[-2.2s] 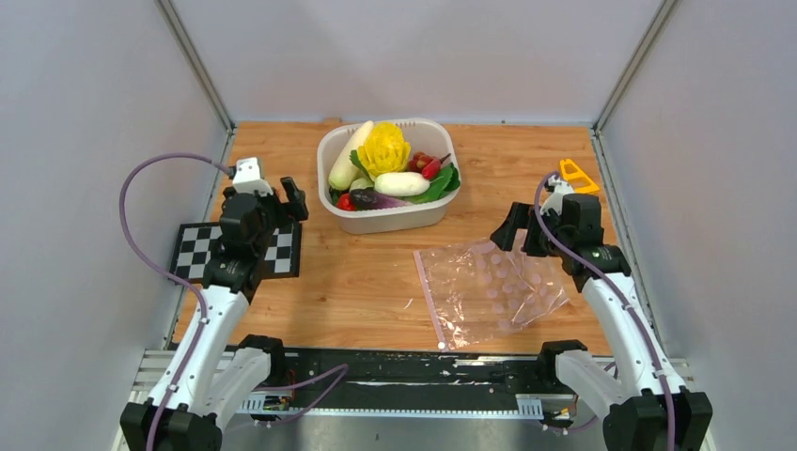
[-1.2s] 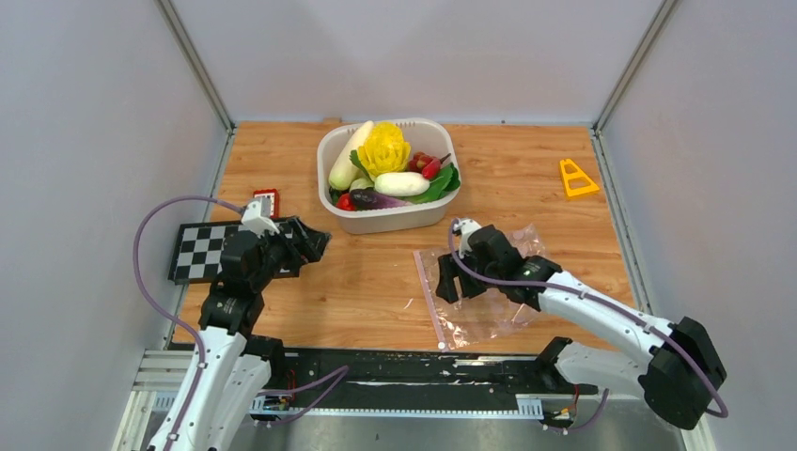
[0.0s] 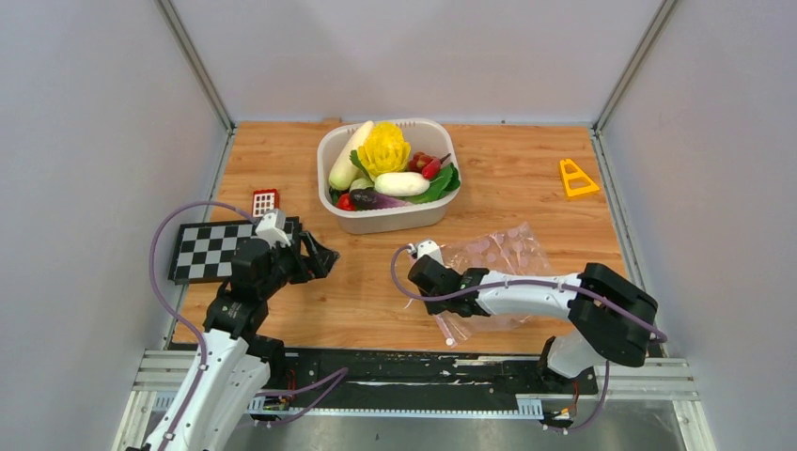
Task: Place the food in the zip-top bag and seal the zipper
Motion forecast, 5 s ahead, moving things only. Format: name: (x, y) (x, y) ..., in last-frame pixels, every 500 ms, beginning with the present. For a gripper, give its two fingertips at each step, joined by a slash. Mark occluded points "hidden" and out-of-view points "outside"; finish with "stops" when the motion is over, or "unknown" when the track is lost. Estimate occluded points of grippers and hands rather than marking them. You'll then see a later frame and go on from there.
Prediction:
robot's left gripper: (310, 258)/(337, 254) (339, 261)/(364, 265) (366, 269)/(389, 275) (348, 264)/(374, 267) (346, 266)/(372, 268) (358, 274)/(381, 279) (360, 274)/(383, 278) (353, 272)/(377, 276) (355, 276)/(379, 280) (360, 281)/(383, 286) (359, 283)/(382, 288)
robot's right gripper: (428, 301)/(430, 300) (427, 299)/(429, 299) (428, 293)/(436, 291) (416, 305)/(430, 299) (419, 299)/(420, 298) (428, 300)/(429, 300) (419, 296)/(434, 291) (417, 289)/(428, 285) (415, 286)/(416, 286) (418, 303)/(428, 300) (426, 334)/(439, 326)

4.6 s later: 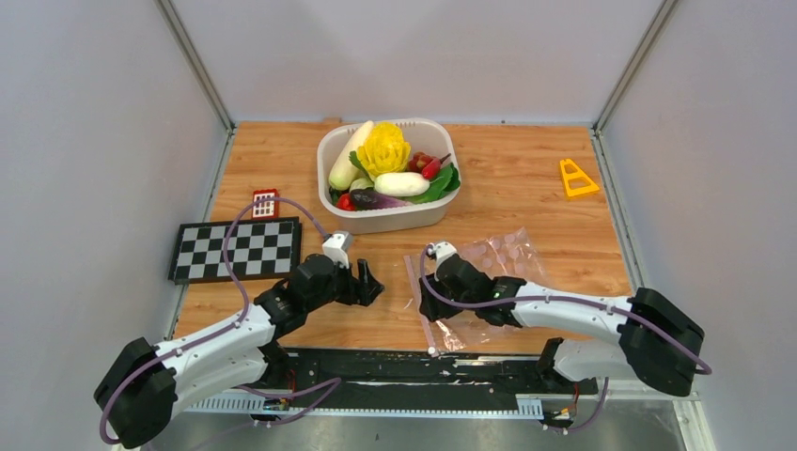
robot's left gripper: (360, 282)/(383, 287) (359, 283)/(382, 287) (358, 282)/(381, 287) (358, 282)/(381, 287) (362, 287)/(385, 292) (363, 288)/(386, 293) (362, 288)/(385, 293) (370, 292)/(393, 299) (406, 301)/(424, 304) (420, 298)/(429, 296) (428, 298)/(432, 297)
robot's right gripper: (421, 310)/(435, 304) (423, 335)/(436, 327) (421, 333)/(428, 329) (427, 330)/(428, 329) (434, 323)/(442, 320) (426, 326)/(437, 321) (433, 319)/(434, 319) (437, 311)/(438, 310) stops

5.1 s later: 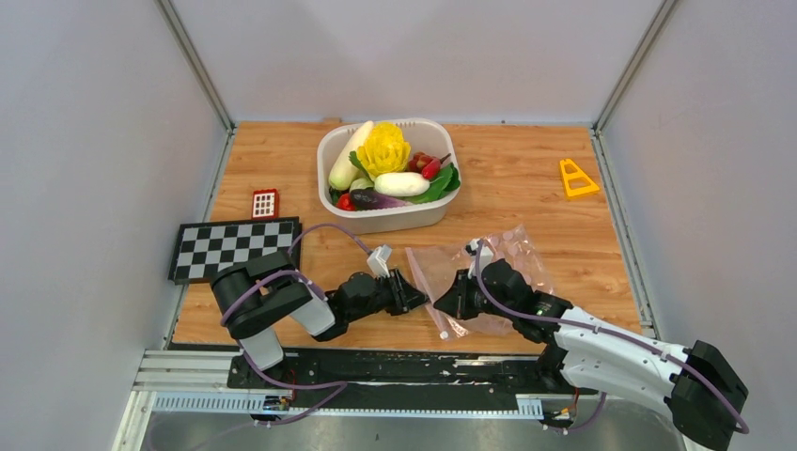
clear zip-top bag: (482, 280) (478, 271) (475, 267) (470, 267) (468, 267) (464, 268) (462, 266) (468, 265) (482, 266) stops
robot's left gripper: (428, 298)/(431, 298) (436, 286)/(436, 286) (434, 284)/(434, 284) (432, 283)/(432, 283) (429, 284)/(429, 284) (432, 285)/(432, 285) (425, 283)/(425, 283) (417, 267)/(417, 267) (434, 266)/(434, 266) (429, 259)/(429, 259) (423, 255)/(439, 261)
robot's right gripper: (434, 305)/(435, 305) (436, 301)/(444, 299) (430, 292)/(445, 287) (430, 297)/(444, 291) (442, 288)/(450, 285) (433, 277)/(439, 275) (441, 277)/(442, 276) (482, 267)/(483, 266) (488, 268)/(490, 267) (489, 260)/(491, 259) (466, 255)/(468, 255)

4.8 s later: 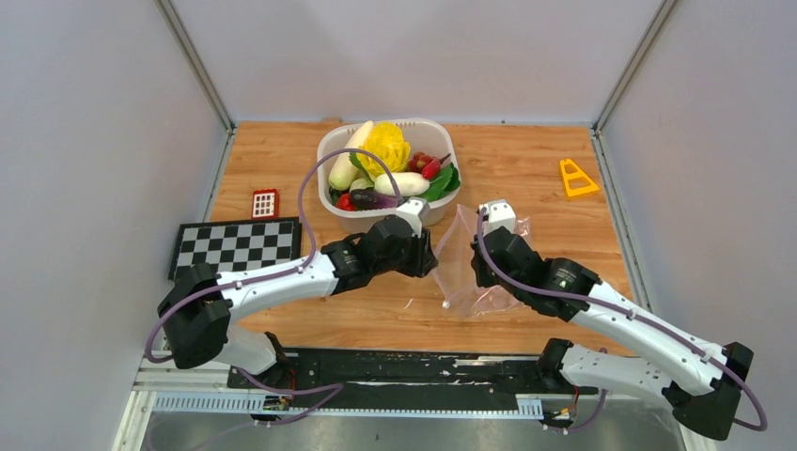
yellow napa cabbage: (385, 150) (385, 150) (385, 150) (385, 150) (385, 150) (385, 150) (387, 146) (384, 145) (375, 152) (377, 169) (395, 203)
robot's left gripper: (427, 259)/(436, 262) (410, 243)/(438, 256) (363, 199)/(396, 208) (347, 148)/(381, 157) (364, 144)/(394, 151) (373, 162)/(389, 165) (384, 166)/(384, 166) (375, 130)/(375, 130) (361, 143)/(361, 143) (372, 201)/(372, 201) (394, 236)/(394, 236)
robot's right gripper: (473, 263)/(475, 262) (459, 252)/(460, 251) (452, 252)/(453, 252) (451, 253)/(453, 253) (451, 253)/(452, 253) (452, 254)/(453, 254) (454, 253)/(455, 253) (461, 250)/(462, 250) (458, 251)/(459, 250) (448, 243)/(449, 243) (450, 243)/(451, 243)

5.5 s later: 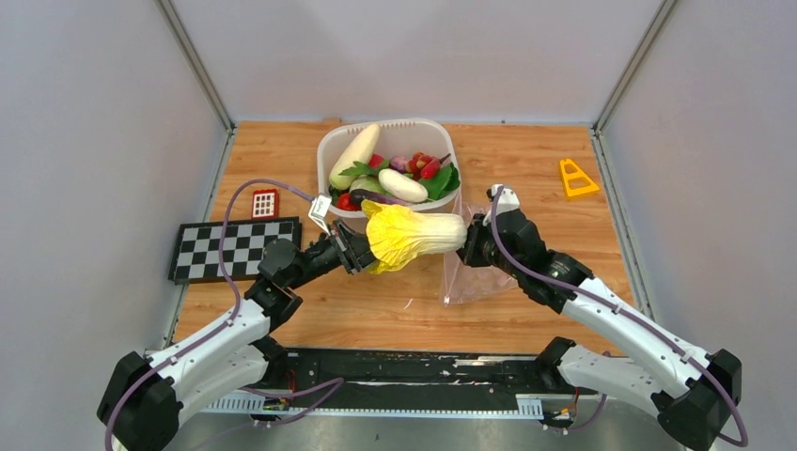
clear zip-top bag: (479, 254) (478, 256) (477, 260) (478, 266) (478, 272) (475, 275) (479, 271) (479, 277) (477, 280) (474, 273) (473, 270)
yellow napa cabbage: (412, 235) (405, 240) (401, 243) (404, 242) (406, 243) (405, 245) (416, 239) (410, 246) (403, 248) (392, 237) (394, 235)
robot's right gripper: (452, 244)/(453, 244) (452, 245)/(454, 245) (451, 249)/(452, 249) (452, 254)/(453, 254) stops

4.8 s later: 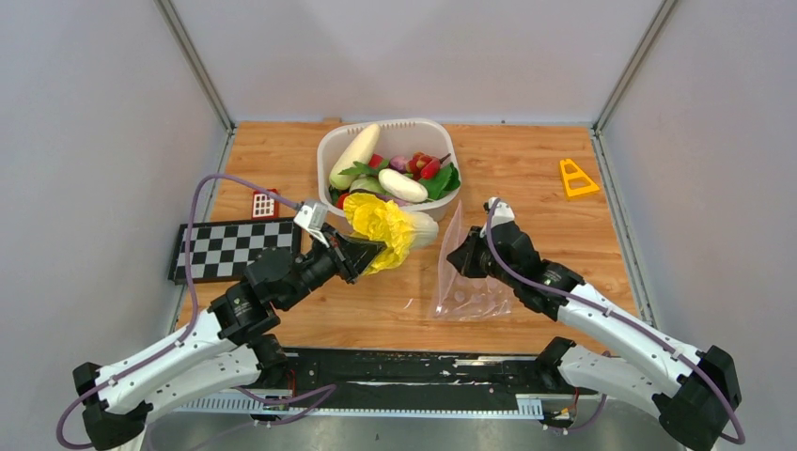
clear zip-top bag: (472, 270) (476, 269) (481, 266) (484, 267) (485, 269) (487, 268) (491, 261) (495, 251) (494, 257) stops
yellow napa cabbage: (389, 230) (399, 242) (406, 253) (413, 261) (420, 266) (423, 273) (423, 284) (425, 283) (425, 284) (422, 284) (417, 275)
robot's left gripper: (385, 244)/(385, 244) (406, 265)/(406, 265) (398, 266)/(398, 266) (398, 268)/(398, 268) (402, 270)/(402, 270) (410, 287)/(410, 287) (420, 302)/(420, 302) (415, 295)/(415, 295) (414, 294)/(414, 294) (413, 293)/(413, 293) (410, 285)/(410, 285)

